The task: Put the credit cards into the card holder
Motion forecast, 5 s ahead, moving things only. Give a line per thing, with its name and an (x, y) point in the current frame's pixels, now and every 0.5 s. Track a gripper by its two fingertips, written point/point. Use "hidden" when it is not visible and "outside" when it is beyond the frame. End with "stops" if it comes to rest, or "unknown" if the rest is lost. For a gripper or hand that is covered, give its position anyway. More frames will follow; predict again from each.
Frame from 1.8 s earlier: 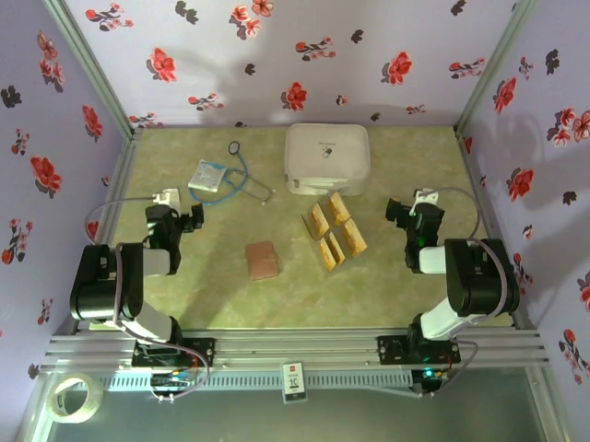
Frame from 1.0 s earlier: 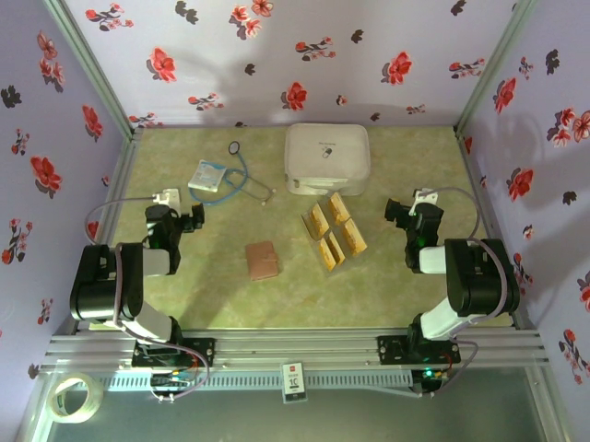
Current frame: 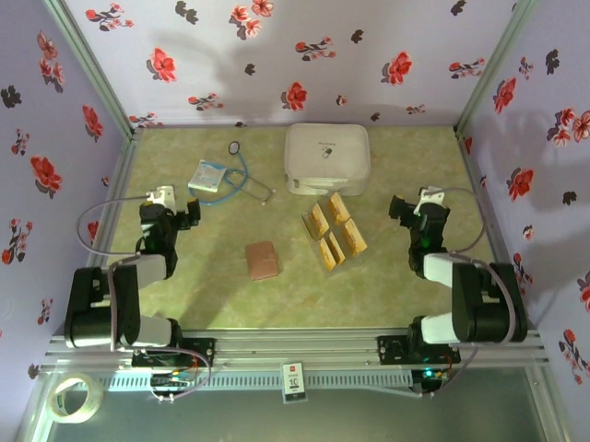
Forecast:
brown leather card holder: (262, 261) (262, 261) (262, 261) (262, 261) (262, 261) (262, 261) (262, 261) (262, 261) (259, 261) (259, 256) (265, 245)
robot's left gripper: (157, 202)/(190, 199) (143, 182)/(176, 169) (176, 213)/(208, 200) (200, 238)/(229, 226) (219, 236)/(247, 226) (230, 241)/(258, 232) (232, 241)/(260, 233) (237, 245)/(264, 237) (242, 248)/(270, 241) (240, 243)/(268, 235) (226, 227)/(253, 216)
robot's right gripper: (402, 197)/(433, 204) (408, 168)/(435, 184) (328, 190)/(354, 192) (283, 244)/(306, 242) (276, 255)/(295, 255) (275, 261)/(289, 263) (273, 265)/(285, 267) (271, 267)/(281, 269) (271, 268)/(271, 268) (269, 263)/(269, 263) (275, 250)/(275, 250)

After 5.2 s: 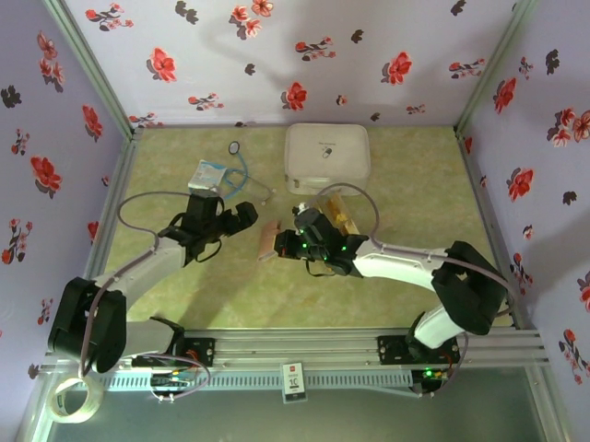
brown leather card holder: (269, 240) (258, 222) (258, 220) (257, 217) (257, 218) (256, 220) (255, 221) (255, 221) (256, 224) (257, 228) (258, 232)
robot's left gripper: (227, 225)/(252, 212) (244, 217)/(261, 199) (254, 210)/(263, 192) (252, 203)/(260, 189) (254, 204)/(257, 198) (253, 206)/(254, 205) (253, 207)/(254, 205) (251, 207)/(252, 206) (252, 208)/(253, 207) stops
robot's right gripper: (277, 242)/(277, 242) (267, 227)/(267, 227) (266, 222)/(266, 222) (271, 227)/(271, 227) (271, 228)/(271, 228) (274, 228)/(285, 231) (264, 216)/(283, 217) (255, 219)/(272, 218) (289, 226)/(305, 226) (276, 221)/(293, 222) (277, 223)/(279, 223)

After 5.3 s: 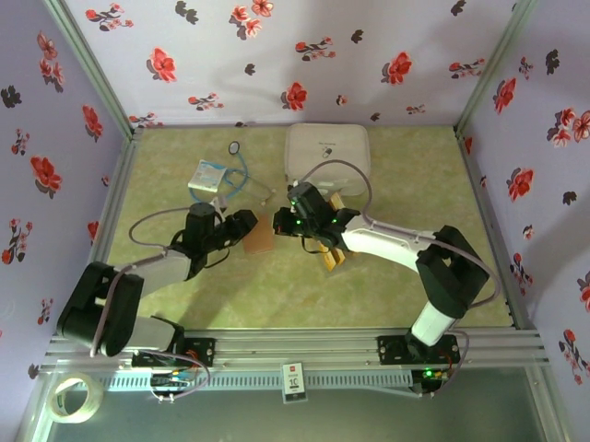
brown leather card holder: (258, 235) (258, 245) (252, 248) (248, 251) (251, 252) (256, 252) stops
robot's left gripper: (249, 224)/(257, 216) (252, 234)/(261, 225) (244, 237)/(253, 227) (226, 247)/(242, 237) (226, 253)/(245, 247) (227, 251)/(246, 247) (235, 241)/(241, 239) (236, 241)/(242, 240) (229, 250)/(238, 248) (229, 243)/(241, 239) (231, 240)/(237, 238)
robot's right gripper: (277, 221)/(277, 221) (265, 225)/(265, 225) (259, 228)/(259, 228) (270, 231)/(270, 231) (285, 240)/(285, 240) (295, 248)/(296, 248) (292, 239)/(302, 241) (276, 241)/(280, 241) (279, 254)/(280, 254) stops

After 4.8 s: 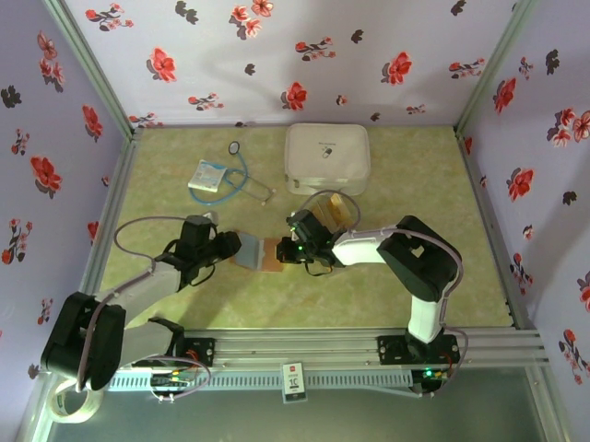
robot's left gripper: (230, 243)/(237, 239) (234, 240)/(235, 239) (244, 233)/(244, 233) (243, 233)/(243, 233) (236, 238)/(242, 235) (222, 243)/(238, 238) (211, 256)/(228, 251) (208, 257)/(227, 252) (216, 239)/(236, 233) (241, 231)/(260, 225) (246, 247)/(263, 242)
robot's right gripper: (279, 253)/(280, 253) (279, 253)/(279, 253) (276, 252)/(277, 252) (277, 251)/(278, 251) (281, 238)/(283, 238) (266, 252)/(266, 252) (269, 255)/(270, 255) (271, 253)/(275, 253) (278, 246)/(284, 246) (296, 242)/(297, 242) (299, 248)/(300, 248)

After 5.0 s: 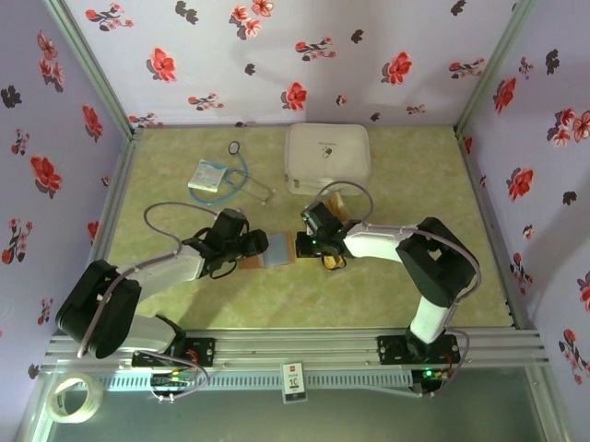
robot's left gripper: (246, 246)/(263, 240) (241, 248)/(258, 242) (236, 239)/(254, 235) (234, 239)/(252, 234) (235, 236)/(252, 231) (239, 246)/(253, 241) (240, 250)/(254, 246) stops
robot's right gripper: (300, 248)/(300, 248) (289, 248)/(289, 248) (289, 250)/(295, 250) (303, 243)/(310, 242) (289, 224)/(297, 224) (280, 237)/(286, 237) (276, 237)/(280, 236) (275, 240)/(279, 240) stops

